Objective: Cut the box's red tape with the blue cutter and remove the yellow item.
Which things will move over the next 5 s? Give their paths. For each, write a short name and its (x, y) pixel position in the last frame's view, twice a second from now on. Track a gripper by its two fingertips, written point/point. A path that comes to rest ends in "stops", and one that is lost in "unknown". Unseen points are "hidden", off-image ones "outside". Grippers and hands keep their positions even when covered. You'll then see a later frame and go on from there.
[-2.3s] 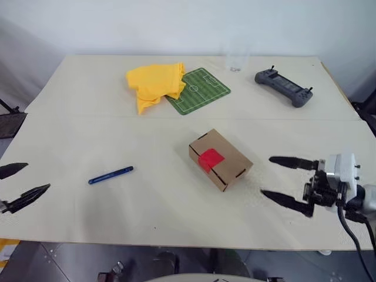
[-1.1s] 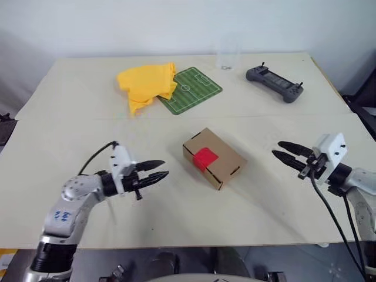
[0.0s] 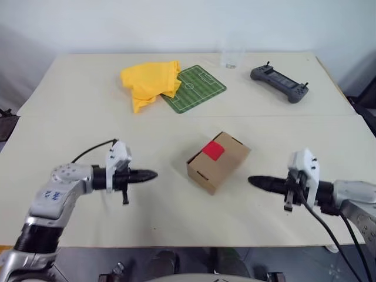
blue cutter: hidden hidden hidden (107, 176) hidden (102, 179) (102, 179) (102, 179) (102, 179) (102, 179) (154, 210)
left gripper: (157, 173)/(157, 175) (165, 185)/(165, 187) (170, 181)/(170, 183) (193, 169)/(193, 171) (167, 169)/(168, 173) (109, 163)/(119, 172) (106, 163)/(115, 178) (102, 164)/(110, 184) (100, 169)/(105, 182) (103, 178)/(103, 182) (154, 207)/(153, 213)
right gripper: (248, 178)/(248, 180) (258, 160)/(258, 162) (257, 158)/(257, 160) (241, 156)/(241, 158) (252, 165)/(251, 170) (264, 169)/(261, 184) (252, 166)/(250, 193) (240, 163)/(238, 202) (237, 159)/(234, 203) (237, 157)/(234, 202) (247, 187)/(246, 227)

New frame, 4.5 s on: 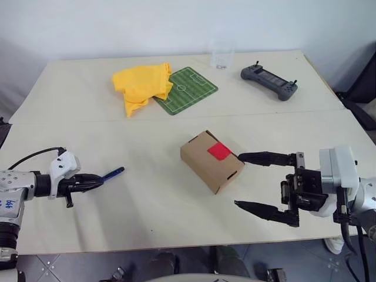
cardboard box with red tape: (213, 162) (222, 162) (222, 162) (222, 162) (222, 162) (222, 162) (224, 161) stops
blue cutter: (102, 179) (154, 210) (191, 213) (214, 213) (214, 212) hidden (223, 201) (227, 200) (228, 199) (229, 197) (229, 195)
left gripper: (103, 178)/(103, 182) (154, 207)/(153, 213) (185, 210)/(185, 215) (205, 211)/(205, 216) (207, 210)/(207, 215) (208, 210)/(208, 214) (215, 200)/(214, 205) (221, 197)/(220, 202) (224, 196)/(223, 201) (226, 194)/(225, 200) (227, 190)/(226, 198)
right gripper: (237, 157)/(234, 202) (247, 187)/(246, 227) (230, 200)/(230, 218) (219, 209)/(220, 213) (210, 209)/(210, 212) (207, 210)/(207, 213) (230, 202)/(225, 219) (238, 188)/(227, 201) (234, 188)/(225, 196) (228, 191)/(225, 196) (225, 194)/(225, 196)

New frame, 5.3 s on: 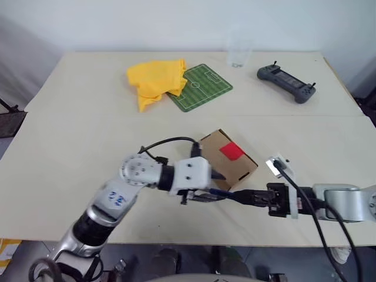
cardboard box with red tape: (225, 161) (225, 161) (225, 161) (225, 161) (225, 161) (225, 161) (225, 161) (227, 161) (230, 164) (231, 166) (230, 167)
blue cutter: (229, 195) (263, 182) (280, 166) (271, 150) (262, 142) (253, 141) (255, 142) (257, 146) (261, 151) (264, 157) (264, 160)
left gripper: (226, 179)/(226, 198) (214, 165)/(213, 177) (216, 148)/(216, 150) (217, 150)/(217, 152) (218, 152)/(218, 154) (220, 155)/(220, 156) (220, 155)/(220, 157) (221, 155)/(221, 157) (223, 156)/(223, 158) (224, 157)/(224, 160) (225, 159)/(224, 162)
right gripper: (230, 194)/(230, 197) (273, 183)/(273, 187) (293, 167)/(293, 171) (279, 150)/(279, 154) (266, 141)/(266, 144) (257, 140)/(257, 144) (258, 141)/(258, 144) (261, 145)/(260, 148) (266, 153)/(265, 156) (270, 163)/(268, 166) (269, 166)/(268, 169)

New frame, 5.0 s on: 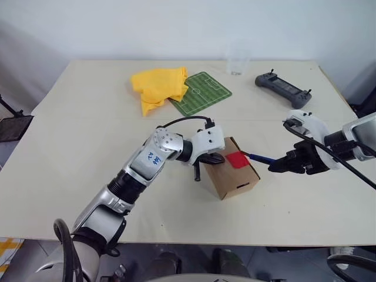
cardboard box with red tape: (230, 167) (229, 168) (227, 168) (226, 167) (222, 165) (216, 166) (201, 175) (194, 178) (194, 179) (196, 179) (198, 179)
blue cutter: (264, 160) (266, 169) (286, 154) (301, 146) (281, 182) (276, 182) (272, 180) (275, 181) (277, 182) stops
left gripper: (225, 159)/(224, 162) (224, 160)/(224, 162) (216, 153)/(216, 155) (200, 151)/(200, 153) (163, 176)/(163, 177) (185, 176)/(185, 178) (181, 177)/(181, 179) (167, 180)/(167, 182) (168, 173)/(168, 175) (181, 171)/(181, 174) (193, 170)/(193, 172)
right gripper: (269, 166)/(268, 169) (271, 174)/(270, 177) (291, 162)/(290, 165) (310, 153)/(306, 157) (307, 166)/(293, 175) (247, 162)/(244, 168) (220, 175)/(220, 178) (230, 171)/(228, 175) (238, 162)/(230, 169) (234, 165)/(224, 172) (230, 167)/(217, 175)

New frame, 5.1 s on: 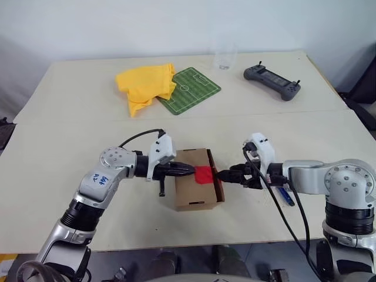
cardboard box with red tape: (198, 179) (199, 179) (200, 179) (200, 179) (200, 179) (200, 179) (199, 179) (198, 179) (213, 171) (238, 156) (242, 150)
left gripper: (196, 169)/(196, 172) (200, 174)/(200, 176) (199, 174)/(199, 176) (199, 175)/(199, 177) (198, 175)/(198, 177) (197, 175)/(197, 176) (196, 175)/(196, 176) (196, 174)/(196, 176) (206, 169)/(206, 171) (220, 165)/(220, 167) (220, 163)/(220, 165)
right gripper: (229, 168)/(216, 175) (235, 168)/(220, 177) (240, 167)/(226, 176) (230, 161)/(216, 171) (232, 165)/(225, 170) (230, 170)/(230, 172) (219, 177)/(219, 179) (212, 182)/(213, 184) (228, 173)/(229, 175) (251, 155)/(253, 157) (251, 147)/(252, 148)

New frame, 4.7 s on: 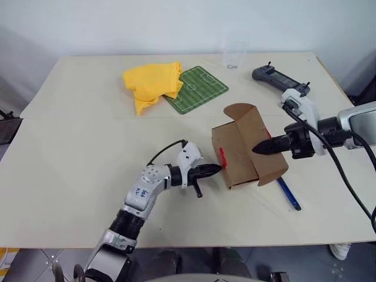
cardboard box with red tape: (243, 151) (241, 150) (239, 148) (236, 146) (236, 146) (234, 148) (234, 148) (234, 147) (236, 148) (239, 149) (239, 171)
left gripper: (222, 167)/(222, 169) (219, 160)/(219, 162) (222, 153)/(222, 155) (225, 146)/(225, 148) (220, 145)/(220, 147) (200, 152)/(200, 154) (214, 147)/(214, 149) (230, 142)/(230, 144) (217, 146)/(217, 148) (204, 151)/(204, 153) (195, 166)/(195, 168)
right gripper: (252, 150)/(254, 152) (250, 145)/(251, 146) (247, 142)/(248, 144) (244, 140)/(246, 142) (244, 141)/(245, 143) (242, 142)/(244, 144) (240, 142)/(242, 144) (238, 142)/(240, 143) (244, 142)/(246, 144) (250, 143)/(251, 145) (259, 157)/(261, 160)

